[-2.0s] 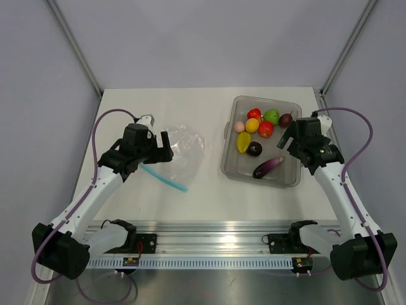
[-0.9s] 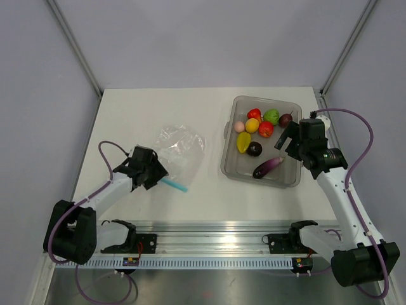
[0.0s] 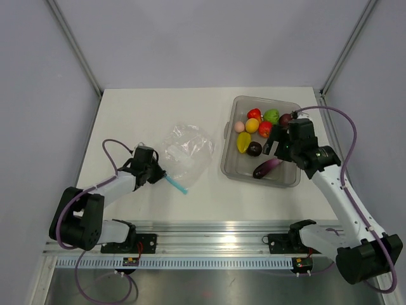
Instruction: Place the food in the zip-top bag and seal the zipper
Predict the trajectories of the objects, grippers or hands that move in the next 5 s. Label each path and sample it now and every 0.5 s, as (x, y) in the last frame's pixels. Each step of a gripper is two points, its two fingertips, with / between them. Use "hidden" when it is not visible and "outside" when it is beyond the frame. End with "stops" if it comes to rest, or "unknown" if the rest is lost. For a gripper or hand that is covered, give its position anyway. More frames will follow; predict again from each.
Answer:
clear zip-top bag with blue zipper: (183, 156) (181, 153) (189, 159) (187, 157) (185, 155) (183, 152) (181, 147) (181, 145) (182, 144) (178, 142) (174, 140)
robot's left gripper: (165, 174)/(165, 174) (168, 162)/(168, 162) (171, 165)/(171, 165) (173, 164)/(173, 164) (154, 149)/(169, 142) (161, 166)/(171, 159) (166, 156)/(166, 156) (143, 114)/(143, 114) (170, 145)/(171, 145) (173, 144)/(173, 144) (163, 127)/(163, 127)
robot's right gripper: (264, 148)/(286, 154) (201, 165)/(222, 156) (175, 180)/(193, 168) (181, 173)/(182, 172) (182, 165)/(182, 165) (180, 161)/(180, 161) (180, 161)/(180, 161) (169, 145)/(169, 145) (196, 155)/(199, 157) (175, 148)/(185, 148) (186, 155)/(186, 155)

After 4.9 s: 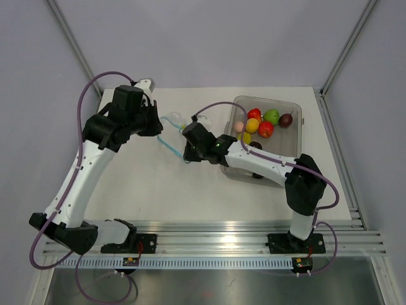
clear zip-top bag with blue zipper: (173, 139) (183, 148) (183, 146) (184, 145) (184, 146) (184, 147) (184, 147) (185, 146) (186, 146) (191, 148) (197, 149)
dark round plum: (254, 149) hidden hidden (254, 149) (255, 148) (255, 148) (254, 150) (255, 151) (256, 148) (237, 144) (217, 147)
robot's left gripper: (162, 127)/(163, 127) (176, 149)/(176, 149) (181, 145)/(182, 145) (186, 145)/(186, 145) (187, 145)/(187, 145) (187, 147)/(187, 147) (187, 148)/(187, 148) (189, 146)/(189, 146) (190, 146)/(190, 146) (196, 147)/(197, 147) (201, 148)/(201, 148)
robot's right gripper: (185, 156)/(185, 156) (194, 150)/(202, 152) (213, 139)/(229, 141) (257, 151)/(273, 157) (249, 148)/(265, 154) (250, 146)/(264, 152) (253, 142)/(261, 145) (248, 150)/(265, 156) (250, 150)/(263, 154) (240, 138)/(253, 141) (206, 148)/(219, 148)

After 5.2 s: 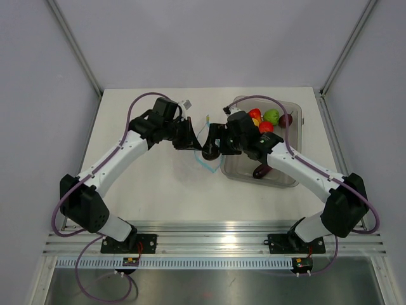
dark round plum: (211, 152) (192, 165) (192, 166) (192, 166) (192, 166) (194, 167) (194, 167) (191, 169) stops
purple eggplant: (268, 167) (268, 167) (268, 167) (268, 166) (267, 160) (241, 143) (218, 139) (206, 158) stops
robot's right gripper: (203, 149)/(221, 150) (215, 142)/(233, 143) (259, 152)/(277, 161) (262, 160)/(277, 170) (266, 154)/(273, 159) (237, 129)/(246, 132) (211, 132)/(221, 133) (213, 131)/(233, 132) (247, 135)/(263, 145) (239, 139)/(253, 150) (244, 141)/(250, 146)

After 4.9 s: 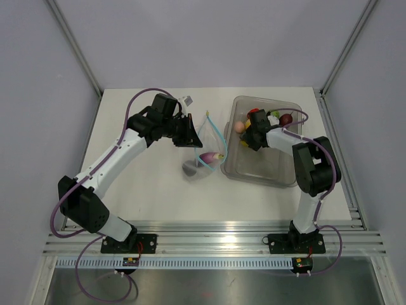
clear zip-top bag with blue zipper: (204, 149) (204, 149) (204, 149) (204, 149) (205, 150) (204, 150) (203, 150) (200, 147) (197, 137) (200, 136) (199, 148)
dark round plum: (190, 168) (190, 168) (190, 168) (190, 168) (190, 168) (189, 167) (188, 164) (187, 161) (185, 152) (187, 148) (188, 158)
purple eggplant: (208, 158) (208, 158) (208, 158) (208, 158) (210, 159) (209, 159) (207, 157) (203, 154) (197, 145) (199, 142) (199, 153)
yellow starfruit: (247, 139) (253, 142) (256, 143) (258, 143) (238, 140) (211, 155) (191, 170) (191, 168) (191, 162) (196, 163) (192, 172)
robot's left gripper: (202, 145)/(202, 145) (202, 145)/(202, 145) (202, 145)/(202, 145) (202, 145)/(202, 145) (202, 146)/(202, 146) (202, 146)/(202, 146) (201, 146)/(201, 146) (195, 137)/(195, 137) (195, 151)/(195, 151) (196, 136)/(196, 136) (197, 143)/(197, 143)
robot's right gripper: (243, 139)/(250, 146) (247, 138)/(262, 148) (252, 140)/(266, 147) (257, 139)/(269, 145) (227, 131)/(241, 134) (205, 144)/(225, 145) (220, 139)/(239, 141) (218, 138)/(218, 138) (211, 147)/(211, 147) (214, 137)/(214, 137) (223, 134)/(241, 136)

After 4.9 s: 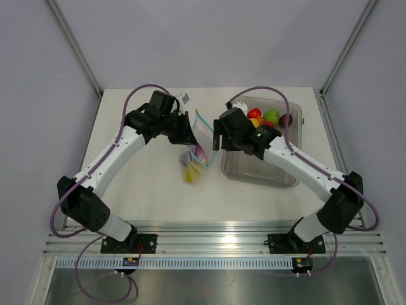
red tomato: (266, 129) (266, 129) (266, 129) (267, 130) (265, 129) (234, 129) (205, 138) (190, 160) stops
robot's right gripper: (215, 144)/(233, 144) (261, 124)/(278, 131) (260, 124)/(276, 134) (262, 128)/(273, 135) (264, 131)/(276, 138) (222, 127)/(236, 129) (200, 141)/(217, 140) (218, 128)/(238, 129) (245, 128)/(263, 132) (246, 120)/(263, 125) (246, 125)/(258, 128)

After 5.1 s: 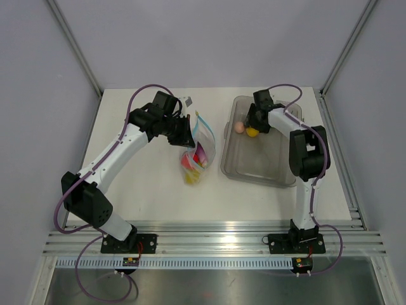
round yellow-orange citrus fruit: (252, 130) (263, 123) (231, 125) (209, 139) (200, 164) stops
robot's right gripper: (247, 127)/(259, 131) (257, 118)/(270, 123) (222, 121)/(237, 122) (198, 137)/(215, 134) (214, 127)/(233, 126) (242, 127)/(255, 132) (237, 126)/(250, 132) (237, 126)/(248, 132) (239, 126)/(248, 131) (243, 133)/(252, 137) (229, 127)/(239, 129)

